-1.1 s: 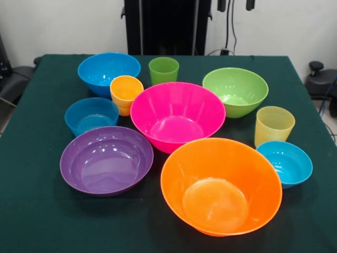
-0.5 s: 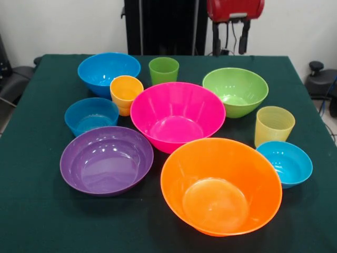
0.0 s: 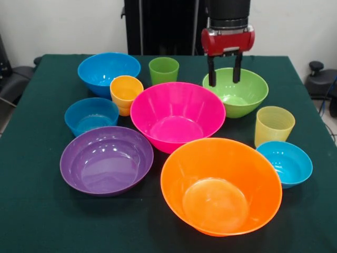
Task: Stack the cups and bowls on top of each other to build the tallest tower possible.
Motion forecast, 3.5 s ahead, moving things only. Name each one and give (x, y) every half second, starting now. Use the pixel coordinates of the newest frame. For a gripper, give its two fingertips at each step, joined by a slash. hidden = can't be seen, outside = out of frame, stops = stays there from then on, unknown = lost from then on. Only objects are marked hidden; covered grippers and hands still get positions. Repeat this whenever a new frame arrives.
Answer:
large pink bowl: (178, 118) (178, 118) (178, 118) (186, 111) (191, 109) (189, 115) stops
light green bowl: (235, 92) (235, 92) (235, 92) (239, 91) (242, 90) stops
gripper: (238, 81)/(220, 84) (234, 93)/(217, 96) (242, 100)/(225, 103) (254, 111)/(238, 115) (254, 120)/(238, 123) (239, 117)/(220, 120) (234, 91)/(213, 94) (248, 86)/(226, 89)

